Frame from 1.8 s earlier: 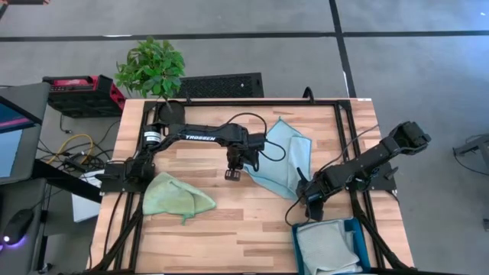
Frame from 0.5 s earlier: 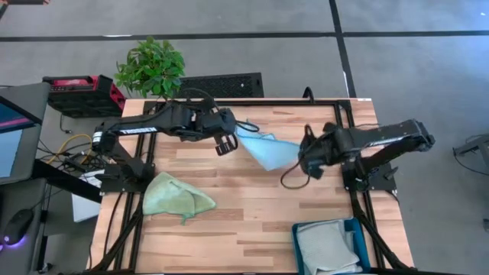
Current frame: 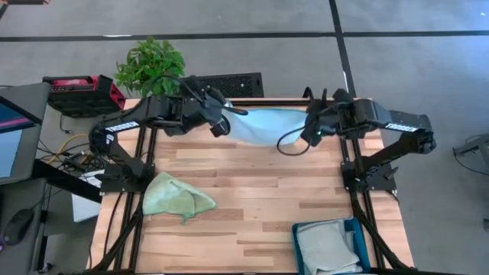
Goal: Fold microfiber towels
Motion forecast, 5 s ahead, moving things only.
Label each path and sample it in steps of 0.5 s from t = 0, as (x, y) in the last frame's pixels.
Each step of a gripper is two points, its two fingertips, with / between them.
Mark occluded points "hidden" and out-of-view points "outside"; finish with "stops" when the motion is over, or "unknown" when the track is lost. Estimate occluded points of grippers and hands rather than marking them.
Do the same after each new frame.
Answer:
light blue microfiber towel: (265, 126) (258, 112) (260, 115) (259, 148) (257, 163) (258, 162) (258, 159) stops
robot's left gripper: (219, 98)/(219, 98) (216, 83)/(216, 83) (215, 110)/(215, 110) (214, 161)/(214, 161) (216, 179)/(216, 179) (211, 167)/(211, 167) (212, 154)/(212, 154) (213, 145)/(214, 146) (210, 150)/(215, 156) (213, 176)/(213, 184) (216, 172)/(216, 179)
robot's right gripper: (314, 113)/(314, 113) (318, 90)/(318, 90) (309, 114)/(309, 114) (312, 166)/(312, 166) (307, 181)/(307, 180) (300, 162)/(300, 162) (299, 149)/(299, 149) (295, 147)/(297, 144) (295, 153)/(300, 145) (295, 170)/(298, 161) (288, 174)/(292, 164)

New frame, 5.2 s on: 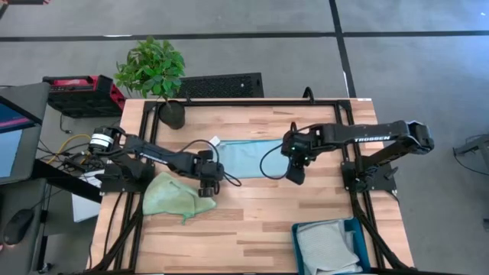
light blue microfiber towel: (258, 158) (258, 158) (262, 158) (274, 157) (279, 157) stops
robot's left gripper: (214, 171)/(214, 179) (213, 174)/(213, 177) (227, 166)/(227, 166) (252, 149)/(252, 149) (283, 144)/(283, 144) (293, 148)/(293, 149) (295, 151)/(294, 156) (287, 143)/(286, 150) (271, 144)/(271, 153) (266, 159)/(267, 169) (262, 160)/(263, 170)
robot's right gripper: (287, 173)/(290, 164) (284, 171)/(288, 161) (289, 170)/(292, 161) (297, 161)/(301, 151) (301, 159)/(304, 149) (302, 159)/(306, 150) (303, 159)/(306, 150) (311, 163)/(314, 154) (298, 180)/(296, 168) (293, 179)/(291, 168) (293, 177)/(290, 167)

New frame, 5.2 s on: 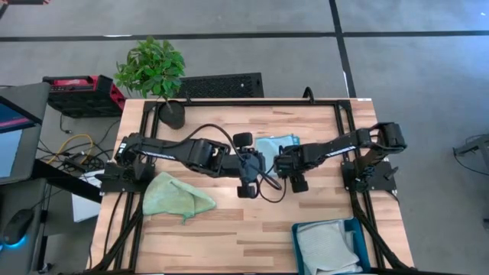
light blue microfiber towel: (279, 157) (282, 157) (292, 176) (304, 202) (315, 223) (324, 241) stops
robot's left gripper: (261, 160)/(262, 170) (260, 160)/(261, 169) (253, 161)/(255, 170) (249, 161)/(250, 170) stops
robot's right gripper: (293, 176)/(291, 166) (292, 168)/(292, 168) (304, 182)/(304, 182) (325, 216)/(325, 216) (337, 251)/(337, 250) (341, 273)/(340, 273) (341, 264)/(340, 260) outside/(353, 265) (323, 250)/(320, 240) (317, 253)/(314, 243) (318, 258)/(316, 248)

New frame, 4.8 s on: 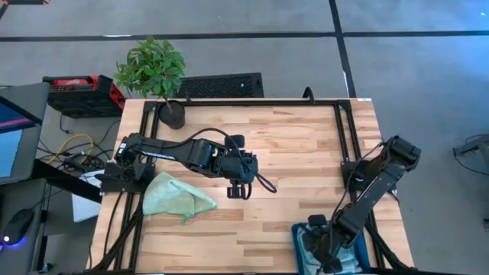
light green microfiber towel: (174, 198) (174, 198) (174, 198) (179, 194) (191, 184) (204, 173) (214, 166) (218, 164) stops
robot's left gripper: (249, 163)/(249, 172) (226, 166)/(227, 175) (208, 189)/(210, 196) (197, 188)/(200, 194) (201, 189)/(204, 195) (226, 169)/(228, 176) (240, 149)/(242, 155) (231, 156)/(233, 164) (218, 170)/(221, 179) stops
robot's right gripper: (317, 255)/(314, 245) (315, 245)/(313, 235) (305, 217)/(303, 206) (303, 209)/(301, 199) (302, 208)/(301, 198) (300, 204)/(299, 194) (300, 204)/(299, 194) (282, 192)/(282, 183) (245, 186)/(246, 177) (236, 181)/(238, 173) (237, 178)/(238, 170)

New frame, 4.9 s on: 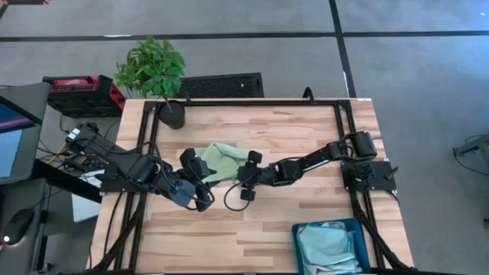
light green microfiber towel: (219, 163) (219, 163) (219, 163) (220, 163) (235, 168) (248, 168) (259, 181) (264, 168) (273, 149) (272, 159) (271, 160)
robot's left gripper: (217, 172)/(221, 180) (217, 172)/(221, 180) (217, 172)/(221, 180) (217, 172)/(221, 180) (214, 169)/(218, 176) (234, 175)/(237, 182) (246, 176)/(248, 183) (251, 167)/(253, 174) (253, 170)/(256, 178) (262, 155)/(264, 163) (271, 145)/(272, 155)
robot's right gripper: (236, 178)/(238, 170) (239, 177)/(240, 170) (241, 175)/(241, 175) (240, 176)/(240, 176) (253, 163)/(253, 163) (264, 157)/(264, 157) (281, 178)/(281, 178) (280, 135)/(280, 135) (279, 115)/(279, 115) (281, 132)/(281, 132) (282, 129)/(282, 129)

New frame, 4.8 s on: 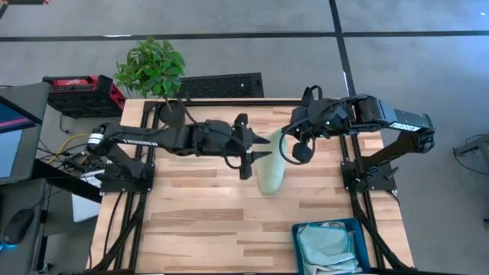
light green microfiber towel: (271, 160) (271, 160) (273, 168) (277, 180) (275, 181) (274, 182) (273, 182) (271, 180) (272, 175) (275, 169) (274, 169)
robot's left gripper: (270, 144)/(271, 154) (266, 134)/(268, 143) (265, 139)/(264, 147) (263, 143)/(261, 151) (271, 146)/(267, 153) (278, 152)/(274, 158) (259, 167)/(256, 170) (243, 176)/(242, 177) (241, 170)/(240, 171) stops
robot's right gripper: (282, 132)/(282, 132) (281, 128)/(281, 128) (287, 151)/(287, 151) (289, 162)/(289, 161) (281, 154)/(281, 153) (282, 157)/(282, 157) (282, 157)/(282, 157) (283, 142)/(282, 142) (288, 130)/(288, 129) (295, 126)/(295, 125) (293, 129)/(297, 123)

